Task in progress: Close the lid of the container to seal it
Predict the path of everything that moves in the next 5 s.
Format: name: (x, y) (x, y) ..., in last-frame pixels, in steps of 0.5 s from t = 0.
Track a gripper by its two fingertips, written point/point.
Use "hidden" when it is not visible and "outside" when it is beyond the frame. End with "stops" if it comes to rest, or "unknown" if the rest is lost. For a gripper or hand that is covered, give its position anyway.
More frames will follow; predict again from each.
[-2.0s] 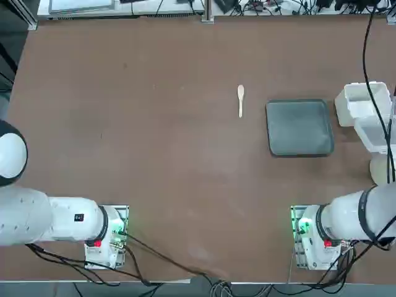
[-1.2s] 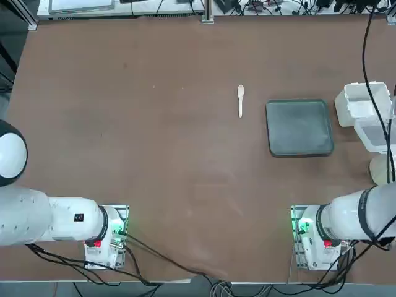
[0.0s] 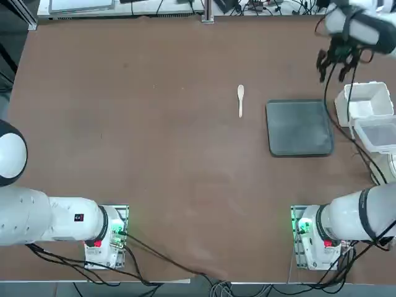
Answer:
white plastic container with hinged translucent lid: (370, 116) (370, 116) (370, 116) (370, 116) (370, 116) (370, 116) (370, 115) (369, 111) (368, 106) (367, 104) (367, 101)
black two-finger gripper: (322, 82)/(341, 81) (321, 115)/(331, 115) (325, 132)/(330, 132) (340, 143)/(345, 142) (353, 148)/(358, 148) (357, 148)/(363, 148) (358, 146)/(363, 145) (360, 138)/(366, 137) (362, 130)/(368, 128) (367, 117)/(373, 115) (371, 94)/(378, 92)

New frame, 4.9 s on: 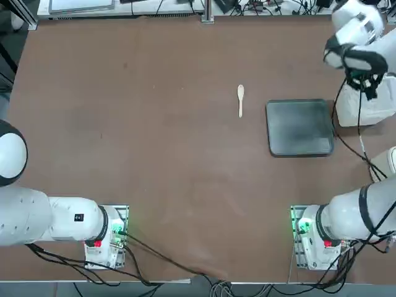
black two-finger gripper: (369, 100)/(376, 98) (378, 76)/(384, 75) (385, 71)/(389, 72) (374, 71)/(377, 73) (371, 77)/(375, 79) (369, 77)/(372, 79) (367, 78)/(371, 80) (366, 77)/(370, 79) (365, 77)/(369, 79) (364, 75)/(368, 77) (375, 61)/(378, 63)

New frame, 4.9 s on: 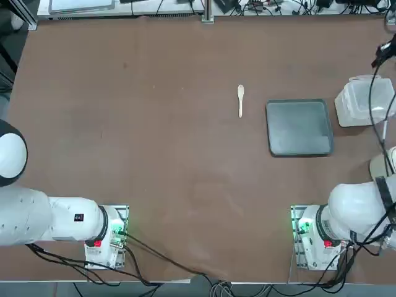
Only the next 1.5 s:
black two-finger gripper: (372, 65)/(376, 67) (382, 50)/(387, 51) (379, 38)/(389, 38) (359, 23)/(381, 25)

